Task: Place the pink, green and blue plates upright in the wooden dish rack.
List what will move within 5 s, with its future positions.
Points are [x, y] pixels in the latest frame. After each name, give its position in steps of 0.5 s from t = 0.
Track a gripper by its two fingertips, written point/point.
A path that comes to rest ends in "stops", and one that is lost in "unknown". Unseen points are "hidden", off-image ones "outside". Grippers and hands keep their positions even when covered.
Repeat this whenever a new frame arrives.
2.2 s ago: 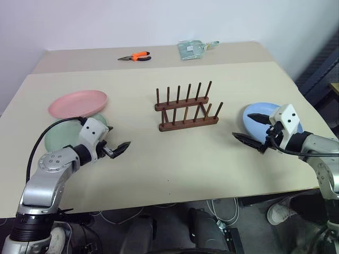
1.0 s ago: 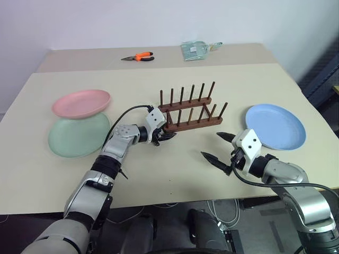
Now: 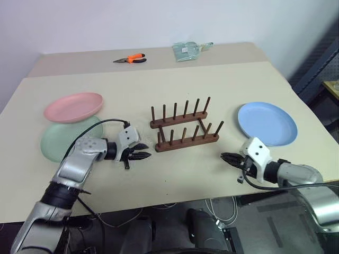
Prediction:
wooden dish rack: [185, 127] [191, 121] [193, 114] [194, 109] [193, 109] [193, 109] [193, 109] [192, 109] [191, 109] stops
pink plate: [74, 107] [80, 104] [83, 103] [85, 102] [84, 102] [115, 82] [173, 55] [203, 51] [236, 44] [224, 76] [219, 88]
green plate: [72, 138] [78, 135] [81, 133] [82, 132] [81, 132] [80, 132] [80, 132] [79, 133] [78, 133] [77, 134] [75, 136]
blue plate: [268, 124] [274, 126] [277, 128] [278, 129] [277, 128] [277, 128] [277, 128] [276, 127] [275, 127] [274, 126] [272, 125]
left gripper: [152, 155]/[149, 147] [143, 137]/[136, 137] [128, 112]/[114, 115] [103, 87]/[88, 98] [91, 101]/[83, 104] [106, 91]/[103, 89] [148, 65]/[145, 62] [161, 83]/[153, 77] [167, 123]/[151, 107] [181, 148]/[169, 127] [112, 121]/[93, 114]
right gripper: [220, 157]/[221, 153] [210, 150]/[214, 142] [199, 146]/[207, 131] [191, 146]/[201, 127] [190, 147]/[200, 128] [186, 132]/[196, 108] [185, 102]/[190, 82] [205, 83]/[204, 79] [229, 65]/[230, 62] [223, 81]/[224, 79] [226, 57]/[248, 34]

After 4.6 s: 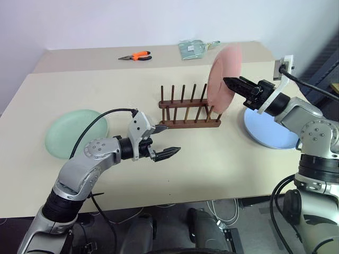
pink plate: [224, 79] [218, 90] stops
green plate: [77, 134] [75, 136] [97, 104] [119, 72] [153, 62] [173, 40] [186, 43] [192, 77] [193, 91] stops
blue plate: [274, 126] [272, 125] [273, 126] [274, 126] [273, 126] [274, 126] [274, 126] [273, 125] [272, 125] [275, 123] [294, 62]
left gripper: [181, 148]/[169, 128] [94, 114]/[74, 111] [93, 90]/[81, 88] [92, 67]/[88, 65] [122, 52]/[119, 49] [113, 60]/[98, 58] [123, 89]/[103, 84] [158, 133]/[145, 120] [176, 152]/[166, 135] [180, 154]/[170, 137] [177, 154]/[168, 138]
right gripper: [223, 79]/[224, 77] [227, 52]/[254, 23] [198, 85]/[215, 54] [169, 118]/[177, 85] [162, 108]/[164, 94] [173, 74]/[174, 71] [183, 60]/[190, 57] [189, 66]/[203, 62] [221, 102]/[239, 92] [254, 135]/[267, 124] [269, 74]/[277, 70]

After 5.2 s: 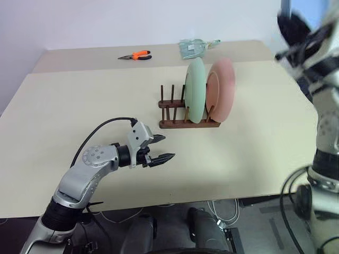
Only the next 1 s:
blue plate: [307, 3] [162, 38] [165, 69]
left gripper: [175, 154]/[166, 138] [169, 152]/[159, 137] [155, 146]/[144, 132]
right gripper: [278, 15]/[290, 12] [159, 15]/[163, 14] [159, 51]/[163, 50]

